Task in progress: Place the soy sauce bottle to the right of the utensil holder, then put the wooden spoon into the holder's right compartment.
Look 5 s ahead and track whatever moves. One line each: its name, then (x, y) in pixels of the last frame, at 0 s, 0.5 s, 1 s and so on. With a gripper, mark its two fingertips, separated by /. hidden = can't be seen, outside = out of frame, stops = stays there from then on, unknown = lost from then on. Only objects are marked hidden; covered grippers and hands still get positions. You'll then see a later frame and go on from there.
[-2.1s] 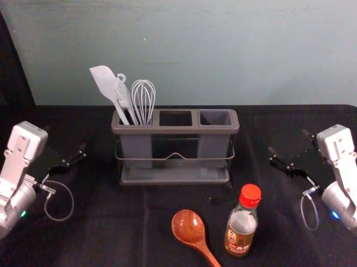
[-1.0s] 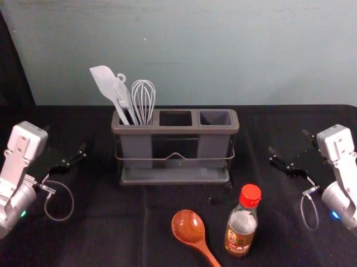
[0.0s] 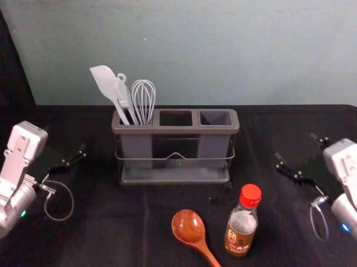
soy sauce bottle with red cap: (242, 222) (242, 222) (242, 222) (242, 222) (242, 222) (242, 222) (242, 222) (242, 222) (249, 214) (268, 183) (269, 160)
robot's right gripper: (278, 155)/(310, 136) (283, 179)/(318, 157) (278, 207)/(307, 179) (260, 222)/(285, 189) (232, 214)/(256, 181) (225, 208)/(250, 177) (228, 208)/(253, 176) (230, 203)/(249, 180) (241, 192)/(251, 181) (266, 156)/(277, 146) (266, 131)/(276, 124)

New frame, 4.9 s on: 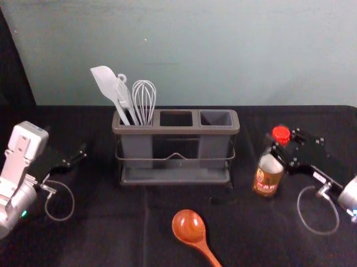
soy sauce bottle with red cap: (271, 163) (261, 149) (254, 147) (251, 145) (250, 146) stops
robot's right gripper: (267, 136)/(277, 128) (256, 122)/(267, 115) (250, 119)/(260, 112) (247, 118)/(258, 112) (245, 120)/(259, 112) (250, 115)/(278, 97) (249, 136)/(281, 113) (222, 173)/(252, 145) (200, 198)/(227, 167) (201, 196)/(229, 165) (196, 202)/(224, 170)

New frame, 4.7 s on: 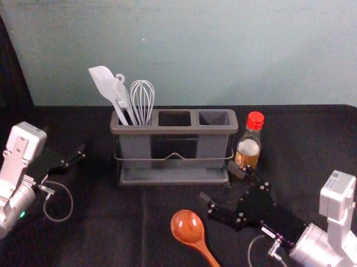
robot's right gripper: (201, 196)/(229, 165) (195, 209)/(223, 176) (192, 227)/(219, 195) (188, 235)/(214, 204) (177, 233)/(203, 204) (172, 232)/(198, 205) (172, 238)/(198, 211) (172, 239)/(198, 212) (172, 239)/(197, 213) (169, 239)/(193, 214) (171, 236)/(192, 214)

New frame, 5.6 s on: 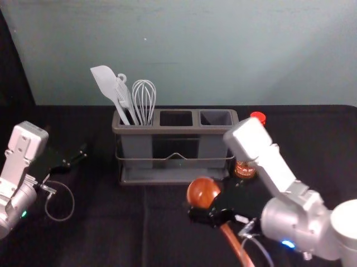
wooden spoon: (217, 215) (232, 182) (244, 155) (244, 156) (244, 154) (235, 121) (225, 93) (215, 65) (211, 64) (212, 82) (214, 96)
robot's right gripper: (186, 205)/(210, 182) (203, 159)/(231, 132) (214, 135)/(248, 107) (214, 135)/(248, 107) (215, 131)/(249, 104) (205, 99)/(238, 72) (189, 66)/(219, 37) (183, 39)/(215, 11) (189, 35)/(222, 12) (191, 58)/(224, 39) (193, 76)/(225, 58)

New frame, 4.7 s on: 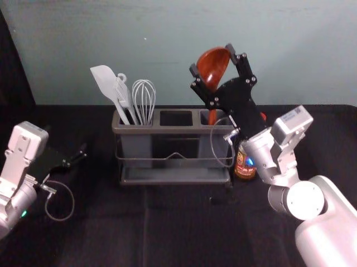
wooden spoon: (213, 89) (215, 101) (215, 108) (212, 113) (207, 118) stops
robot's right gripper: (192, 66)/(225, 48) (196, 79)/(229, 62) (200, 83)/(232, 67) (195, 88)/(233, 68) (207, 61)/(252, 41) (246, 37)/(295, 16) (243, 36)/(292, 16) (242, 36)/(291, 16) (243, 54)/(287, 36) (279, 73)/(319, 58) (275, 114)/(309, 100)

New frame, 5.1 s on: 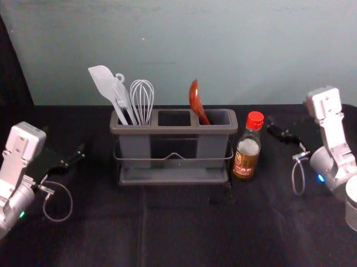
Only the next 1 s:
robot's right gripper: (271, 121)/(303, 107) (265, 125)/(297, 111) (265, 125)/(297, 111)

